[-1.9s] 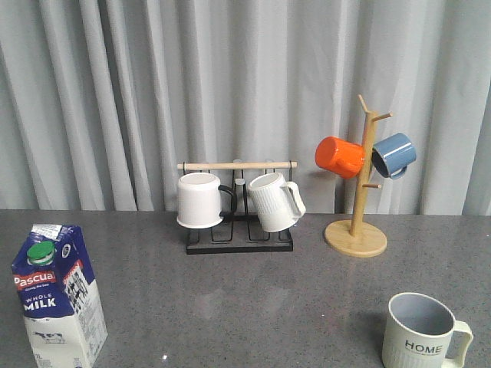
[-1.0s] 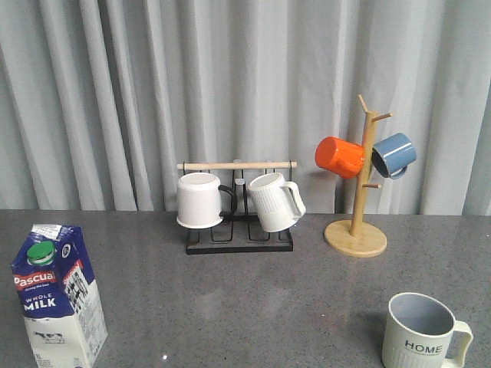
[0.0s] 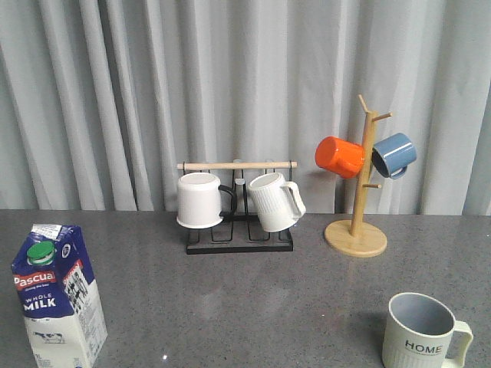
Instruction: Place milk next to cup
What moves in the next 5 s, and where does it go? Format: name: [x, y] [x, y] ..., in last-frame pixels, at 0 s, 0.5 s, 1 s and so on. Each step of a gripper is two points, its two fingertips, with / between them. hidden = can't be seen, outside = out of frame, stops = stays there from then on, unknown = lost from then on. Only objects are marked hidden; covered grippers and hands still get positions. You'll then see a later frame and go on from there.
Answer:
white HOME mug: [423, 337] [423, 337] [423, 337] [423, 337] [423, 337] [423, 337] [421, 333] [359, 279] [328, 291] [297, 305] [275, 315]
robot's right gripper: outside outside outside outside [486, 364]/outside [472, 358]/outside [447, 342]/[449, 342] [375, 277]/[377, 277] [300, 304]/[302, 304] [299, 314]/[316, 311] [293, 328]/[312, 323]

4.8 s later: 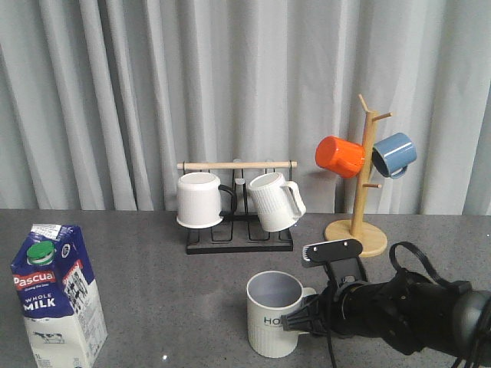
white HOME mug: [278, 314] [272, 315] [265, 316] stops
blue and white milk carton: [60, 299] [60, 299] [60, 299] [60, 299] [60, 299] [60, 299] [60, 299] [60, 299] [60, 299] [64, 296] [104, 251]
robot's left gripper: outside outside outside outside outside outside outside/[36, 205] [14, 237]/[55, 239] [33, 264]/[72, 265] [44, 273]/[70, 274] [84, 221]/[107, 217]
robot's right gripper: [304, 315]/[323, 311] [303, 338]/[324, 331] [402, 351]/[403, 350] outside outside stops

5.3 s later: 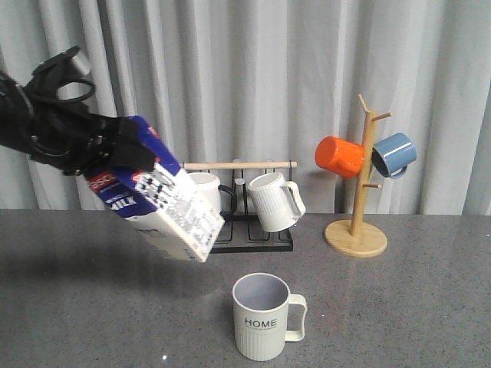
blue and white milk carton: [155, 190] [166, 245] [170, 268] [182, 282] [189, 288] stops
robot's left gripper: [131, 169]/[151, 165] [151, 217]/[172, 218] [161, 240]/[181, 242] [178, 259]/[199, 262] [176, 258]/[200, 261] [171, 256]/[204, 258] [152, 198]/[187, 200] [108, 121]/[110, 121] outside outside outside

